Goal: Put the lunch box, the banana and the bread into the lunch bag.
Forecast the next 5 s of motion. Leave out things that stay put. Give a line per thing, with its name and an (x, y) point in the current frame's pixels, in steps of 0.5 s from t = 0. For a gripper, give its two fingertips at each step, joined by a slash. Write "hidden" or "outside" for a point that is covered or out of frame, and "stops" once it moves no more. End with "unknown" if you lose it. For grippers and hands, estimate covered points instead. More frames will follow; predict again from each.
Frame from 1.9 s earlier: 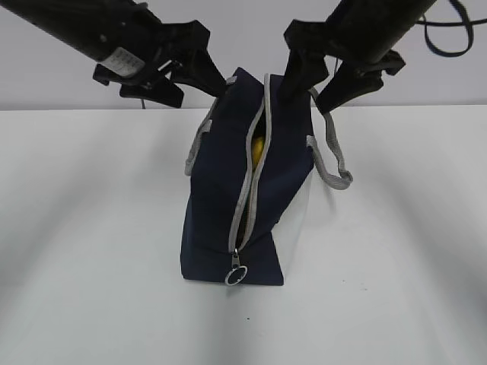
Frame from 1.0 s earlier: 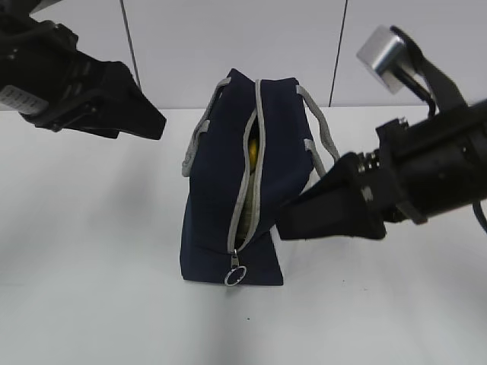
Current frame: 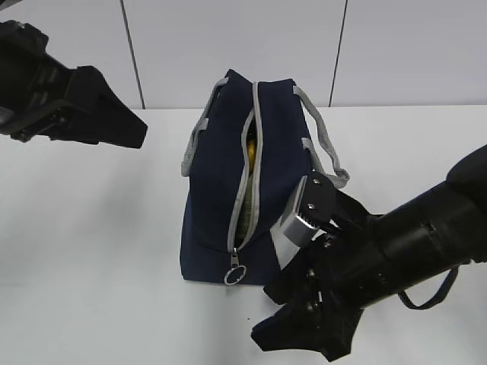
robot's left gripper: (108, 135)/(140, 137) (104, 136)/(137, 139) (104, 136)/(137, 139) (104, 137)/(136, 139) (103, 137)/(135, 140) (102, 140)/(135, 144) (102, 140)/(135, 144) (102, 141)/(134, 144) stops
robot's right gripper: (263, 343)/(269, 300) (232, 315)/(247, 282) (224, 299)/(240, 270) (225, 298)/(239, 276) (223, 293)/(239, 268) (222, 288)/(238, 265) (218, 281)/(232, 260) (227, 275)/(234, 265) (234, 281)/(236, 278) (238, 272)/(238, 272) (253, 271)/(253, 271)

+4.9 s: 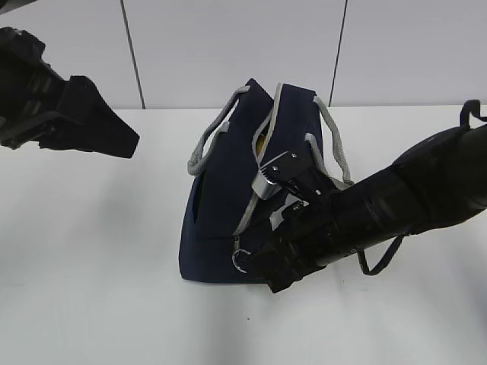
navy lunch bag: (250, 183) (250, 182) (252, 175) (254, 167) (254, 165) (254, 166) (254, 166) (254, 167) (255, 165) (254, 165) (253, 169)
robot's left gripper: (102, 143)/(132, 147) (102, 145)/(132, 149) (103, 145)/(133, 148) (120, 137)/(147, 141) (163, 120)/(187, 120) (186, 116)/(214, 106) (205, 155)/(231, 152) (223, 156)/(229, 155) (230, 162)/(231, 162) (233, 162)/(233, 162) (220, 158)/(244, 149)
robot's right gripper: (247, 273)/(247, 273) (268, 250)/(268, 250) (271, 188)/(271, 188) (268, 132)/(268, 132) (271, 77)/(271, 77) (266, 94)/(266, 94) (264, 102)/(264, 102) (264, 103)/(264, 103) (263, 81)/(263, 81) (294, 58)/(294, 58) (273, 91)/(273, 91)

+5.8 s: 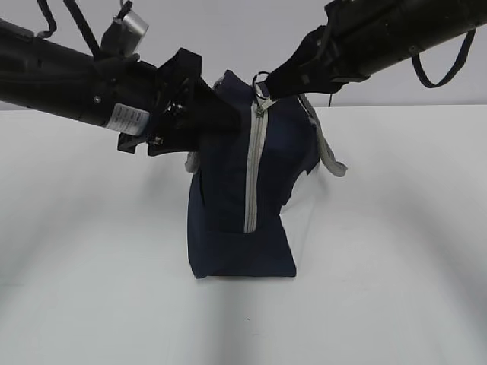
navy lunch bag: (251, 176) (253, 173) (253, 173) (252, 177) (252, 186) (251, 190) stops
robot's left gripper: (222, 141)/(243, 122) (234, 134)/(234, 133) (235, 135)/(236, 135) (237, 152)/(237, 152) (233, 173)/(233, 173) (212, 180)/(232, 165) (181, 89)/(204, 53) (207, 101)/(230, 75) (235, 97)/(237, 95) (237, 89)/(237, 88) (236, 87)/(236, 87)
robot's right gripper: (270, 88)/(270, 88) (271, 79)/(271, 79) (271, 76)/(271, 76) (270, 52)/(270, 52) (264, 64)/(264, 64) (255, 67)/(255, 67) (256, 70)/(256, 70) (256, 70)/(256, 70) (256, 70)/(256, 70) (260, 89)/(260, 89) (270, 122)/(270, 122)

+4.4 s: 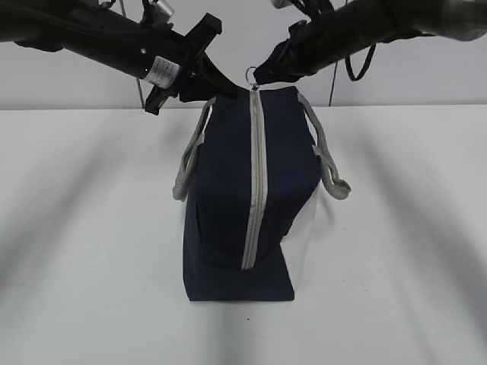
robot's left gripper: (238, 93)/(238, 93) (236, 87)/(236, 86) (222, 92)/(233, 83) (150, 86)/(180, 76) (34, 104)/(76, 105) outside outside outside stops
robot's right gripper: (259, 81)/(259, 81) (268, 117)/(268, 117) (266, 114)/(276, 110) (264, 73)/(289, 76) (302, 63)/(334, 68) (403, 112)/(444, 114) outside outside outside outside outside

